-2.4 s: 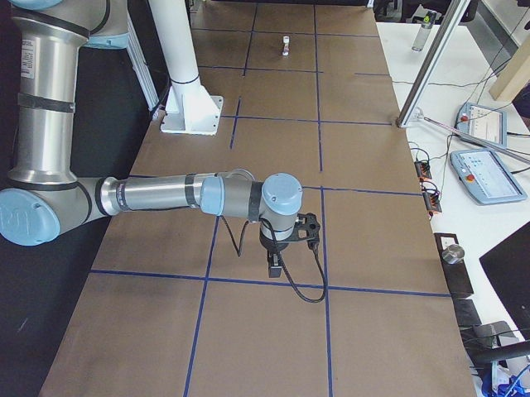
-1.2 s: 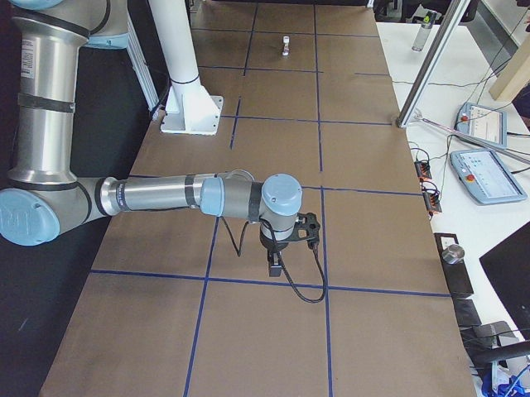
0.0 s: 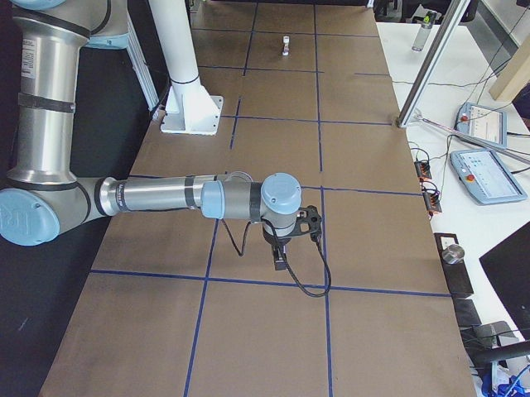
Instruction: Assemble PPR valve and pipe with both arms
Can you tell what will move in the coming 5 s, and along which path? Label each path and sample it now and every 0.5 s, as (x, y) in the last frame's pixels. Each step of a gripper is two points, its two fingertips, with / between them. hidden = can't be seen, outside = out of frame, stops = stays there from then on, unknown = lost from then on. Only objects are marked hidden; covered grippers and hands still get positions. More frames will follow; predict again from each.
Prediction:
white PPR valve: (286, 46) (286, 46) (286, 46) (286, 46) (286, 46) (286, 46) (287, 46) (288, 53) (288, 64) (288, 84) (287, 104)
robot's left gripper: outside/(280, 4) (285, 12)/(283, 17) (284, 27)/(284, 33) (283, 36)/(283, 43) (284, 39)/(284, 46) (284, 42)/(284, 46) (285, 42)/(285, 44) (289, 42)/(288, 44) (283, 62)/(283, 65) (283, 87)/(283, 90) (285, 100)/(285, 104)

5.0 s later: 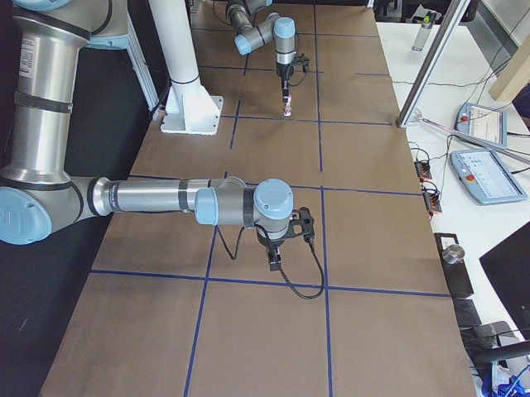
robot's left gripper: (284, 100)/(284, 104) (281, 104)/(281, 109) (280, 105)/(280, 110) (279, 106)/(279, 110) (279, 101)/(279, 110) (279, 95)/(278, 104) (278, 85)/(277, 94) (278, 80)/(277, 87) stops
robot's right gripper: (268, 235)/(273, 263) (268, 235)/(273, 263) (268, 235)/(273, 263) (268, 235)/(273, 263) (268, 234)/(273, 262) (271, 227)/(275, 254) (280, 204)/(281, 229) (278, 197)/(279, 219) (277, 201)/(279, 222) (275, 207)/(276, 226) (273, 212)/(274, 225)

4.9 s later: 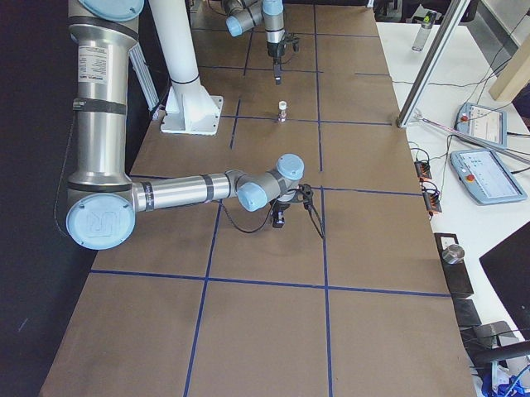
small metal pipe fitting: (275, 218) (275, 218) (278, 191) (284, 150) (287, 115) (287, 93) (285, 94) (284, 96) stops
robot's right gripper: (274, 210)/(275, 226) (273, 214)/(274, 223) (275, 208)/(276, 214) (287, 160)/(286, 167) (291, 108)/(289, 113) (290, 93)/(287, 98) (286, 95)/(284, 100) (284, 96)/(282, 101) stops

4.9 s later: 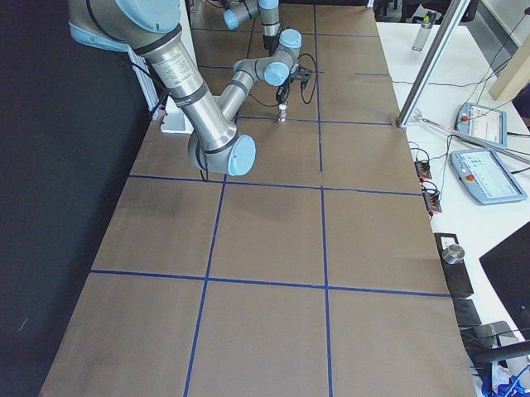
robot's left gripper: (273, 71)/(273, 79) (274, 71)/(273, 79) (275, 69)/(274, 77) (280, 63)/(280, 71) (292, 45)/(290, 53) (300, 17)/(296, 25) outside/(293, 4) outside outside stops
robot's right gripper: (284, 95)/(280, 103) (284, 93)/(280, 103) (285, 88)/(279, 103) (290, 106)/(282, 124) (296, 149)/(293, 171) (298, 206)/(301, 232) (289, 232)/(293, 261) (279, 238)/(281, 268) (270, 243)/(271, 274) stops

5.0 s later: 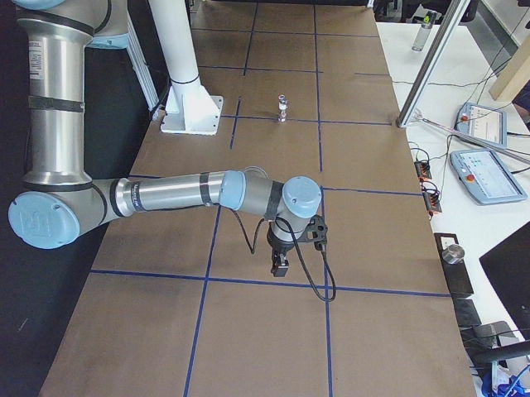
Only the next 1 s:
robot's right gripper: (271, 242)/(274, 271) (273, 246)/(277, 275) (275, 251)/(280, 280)

